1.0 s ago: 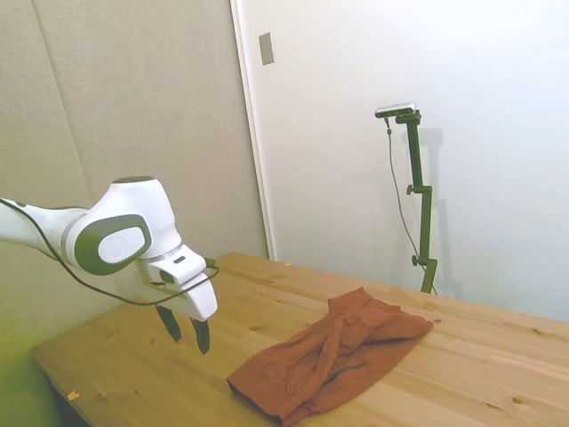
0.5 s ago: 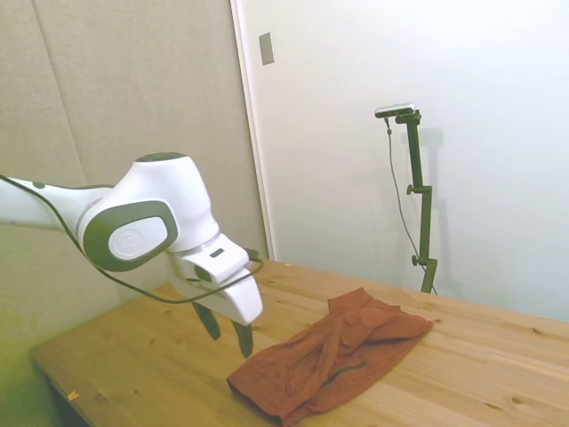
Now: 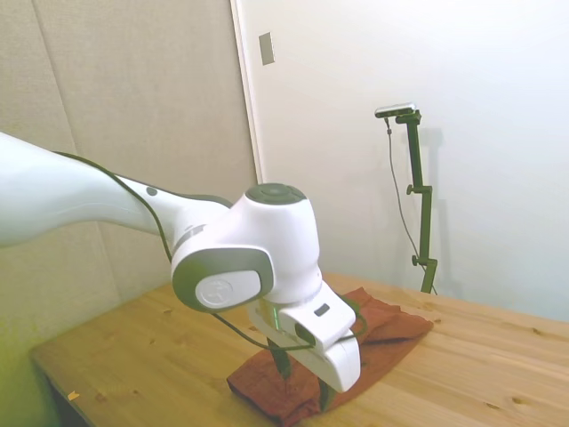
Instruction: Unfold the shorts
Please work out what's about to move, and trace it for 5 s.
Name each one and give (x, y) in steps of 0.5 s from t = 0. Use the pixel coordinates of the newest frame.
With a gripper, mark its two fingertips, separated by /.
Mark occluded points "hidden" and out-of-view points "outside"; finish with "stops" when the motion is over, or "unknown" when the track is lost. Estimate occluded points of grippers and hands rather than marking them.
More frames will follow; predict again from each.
rust-red shorts: (327, 358) (327, 358) (327, 358) (326, 358) (325, 358) (311, 350) (300, 347) stops
gripper: (324, 405)/(289, 375) (299, 408)/(268, 374) (291, 400)/(263, 372) (286, 397)/(270, 381) (273, 378)/(272, 378) (230, 303)/(230, 303) (212, 306)/(206, 304) (233, 284)/(217, 277) (348, 329)/(320, 308) (355, 339)/(339, 312) (365, 351)/(351, 322)

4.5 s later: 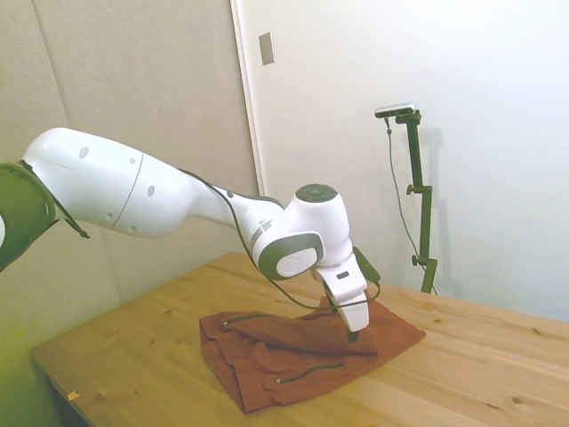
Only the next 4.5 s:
rust-red shorts: (303, 350) (303, 350) (303, 350) (303, 347) (304, 342) (304, 337) (303, 337) (301, 340) stops
gripper: (355, 339)/(339, 312) (365, 351)/(351, 322) (364, 350)/(355, 329) (357, 343)/(354, 336) (350, 332)/(350, 332) (285, 254)/(285, 254) (279, 249)/(279, 249) (262, 248)/(261, 248) (270, 263)/(260, 260) (225, 260)/(204, 254)

